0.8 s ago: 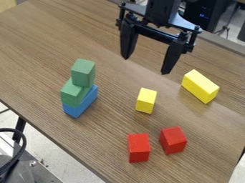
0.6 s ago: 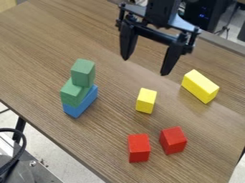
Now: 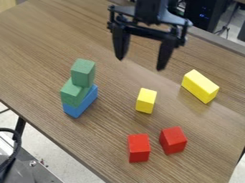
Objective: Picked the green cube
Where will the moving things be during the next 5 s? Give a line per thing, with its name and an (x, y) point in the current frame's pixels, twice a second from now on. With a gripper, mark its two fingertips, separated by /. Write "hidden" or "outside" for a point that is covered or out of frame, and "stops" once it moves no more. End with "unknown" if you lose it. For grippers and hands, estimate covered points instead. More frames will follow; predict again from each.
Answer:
green cube: (83, 73) (83, 73) (83, 73) (83, 73) (83, 73) (83, 73) (83, 72) (83, 69) (82, 67) (86, 63) (102, 86)
black robot gripper: (120, 60)/(159, 70) (94, 46)/(133, 52) (77, 48)/(115, 54) (59, 51)/(97, 56) (62, 56)/(98, 61) (68, 60)/(101, 66) (65, 60)/(98, 66) (66, 61)/(95, 67) (67, 63)/(93, 68) (72, 63)/(95, 68) (87, 85)/(110, 93)

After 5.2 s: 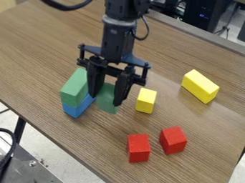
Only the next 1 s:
green cube: (108, 98) (118, 113) (123, 122)
black robot gripper: (93, 97)/(116, 106) (104, 112)/(125, 120) (106, 117)/(133, 128)

